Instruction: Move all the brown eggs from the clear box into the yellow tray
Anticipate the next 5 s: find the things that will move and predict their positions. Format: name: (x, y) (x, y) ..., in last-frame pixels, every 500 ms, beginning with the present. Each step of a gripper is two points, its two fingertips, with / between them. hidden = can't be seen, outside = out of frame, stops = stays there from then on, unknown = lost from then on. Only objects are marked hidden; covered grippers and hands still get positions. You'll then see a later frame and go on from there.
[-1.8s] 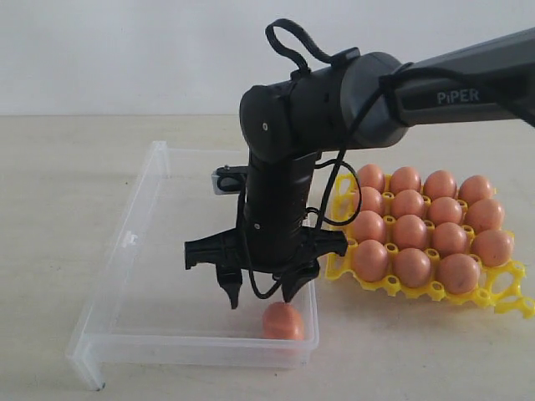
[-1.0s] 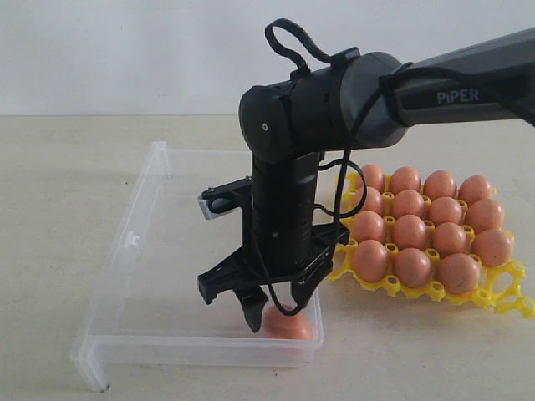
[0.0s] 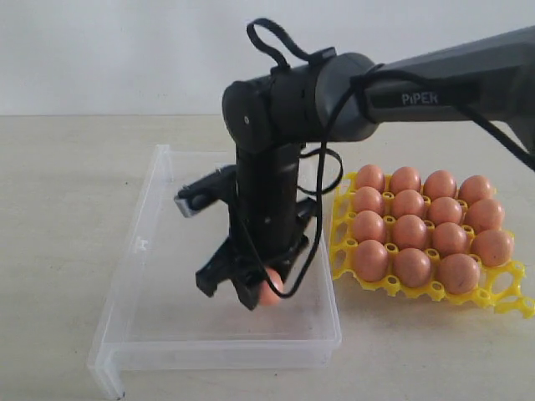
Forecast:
brown egg: (267, 287) (165, 126) (296, 74) (375, 43) hidden (524, 244) (514, 256) (509, 261) (502, 276) (501, 281) (501, 281)
robot's right gripper: (250, 311)/(280, 286) (139, 128)/(178, 119) outside/(154, 15) outside (496, 200)/(523, 205) (511, 240)/outside (500, 255)/(532, 253) (489, 263)/(520, 262) (490, 253)/(527, 255) (479, 243)/(480, 244) (510, 158)/(510, 158)

